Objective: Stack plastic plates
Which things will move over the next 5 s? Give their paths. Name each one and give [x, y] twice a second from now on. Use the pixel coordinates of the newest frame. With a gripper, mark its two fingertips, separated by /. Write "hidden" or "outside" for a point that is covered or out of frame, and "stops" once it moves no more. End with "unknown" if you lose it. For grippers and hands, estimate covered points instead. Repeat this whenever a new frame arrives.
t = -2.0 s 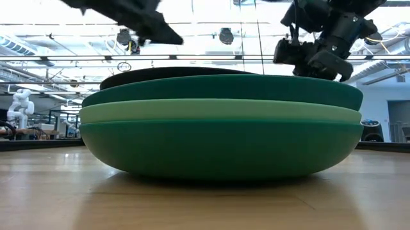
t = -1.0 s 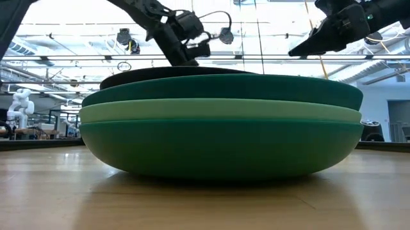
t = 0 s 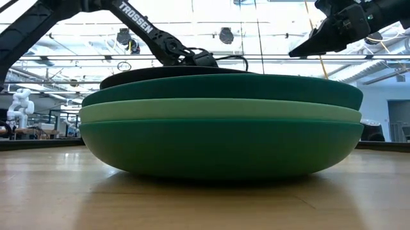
robot's left gripper: [210, 136]/[210, 138] [198, 140]/[196, 142] [183, 130]/[182, 130] [148, 137]/[150, 137] [139, 147]/[141, 148] [140, 147]/[141, 148] [143, 141]/[143, 141] [156, 105]/[156, 105] [158, 67]/[158, 67] [154, 35]/[154, 35] [148, 39]/[148, 39]

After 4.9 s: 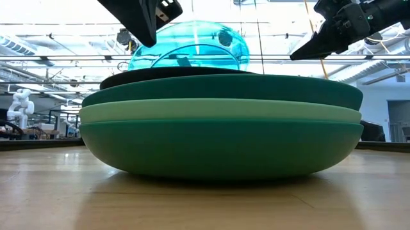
robot's left gripper: [149, 42]/[149, 42] [151, 37]/[149, 36] [148, 34]/[146, 33] [146, 33]/[144, 31] [143, 37]/[133, 32] [116, 52]/[106, 52] [127, 30]/[124, 30] [115, 47]/[113, 47] stops
robot's right gripper: [293, 54]/[291, 57] [293, 54]/[291, 57] [293, 54]/[291, 57] [293, 54]/[291, 57] [293, 54]/[291, 57] [286, 55]/[286, 60] [250, 69]/[254, 72] [219, 93]/[224, 94] [205, 125]/[210, 125] [212, 149]/[216, 148] [211, 153]/[215, 152]

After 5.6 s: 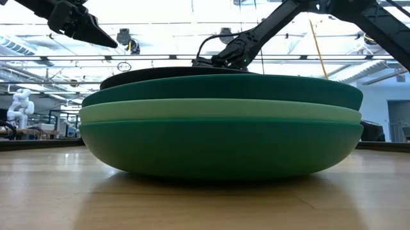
green plastic plate: [221, 149] [221, 149] [221, 149] [221, 149] [221, 149] [221, 149] [221, 149] [221, 149] [213, 149] [183, 146] [183, 146]
light green plastic plate: [220, 127] [220, 127] [220, 127] [220, 127] [220, 127] [220, 127] [220, 127] [220, 127] [213, 128] [183, 136] [183, 136]
dark teal plastic plate: [222, 105] [222, 105] [222, 105] [222, 105] [222, 105] [222, 105] [222, 105] [222, 105] [214, 110] [184, 127] [184, 127]
black plastic plate: [193, 91] [193, 91] [193, 91] [193, 91] [193, 91] [193, 91] [193, 91] [194, 89] [191, 93] [174, 111] [174, 111]
robot's left gripper: [118, 47]/[117, 47] [118, 46]/[117, 46] [123, 37]/[122, 37] [124, 42]/[123, 41] [121, 47]/[119, 44] [122, 19]/[118, 15] [121, 22]/[117, 18] [121, 22]/[117, 17] [121, 20]/[118, 16] [119, 23]/[115, 19] [105, 15]/[100, 12]
robot's right gripper: [214, 154]/[214, 154] [213, 111]/[213, 111] [217, 8]/[217, 8] [201, 28]/[210, 49] outside [201, 57]/[211, 64] [193, 94]/[193, 94] [213, 31]/[213, 31] [353, 60]/[353, 60] [258, 118]/[258, 118] [237, 47]/[237, 47]

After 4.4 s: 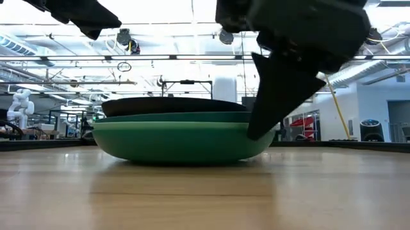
robot's left gripper: [121, 21]/[117, 17] [108, 20]/[103, 17] [89, 29]/[85, 26] [81, 21]/[76, 17] [87, 54]/[83, 52] [92, 65]/[89, 63] stops
robot's right gripper: [262, 122]/[262, 122] [240, 53]/[240, 53] [273, 50]/[273, 50] [314, 50]/[314, 50] [328, 49]/[328, 49] [323, 59]/[323, 59] stops

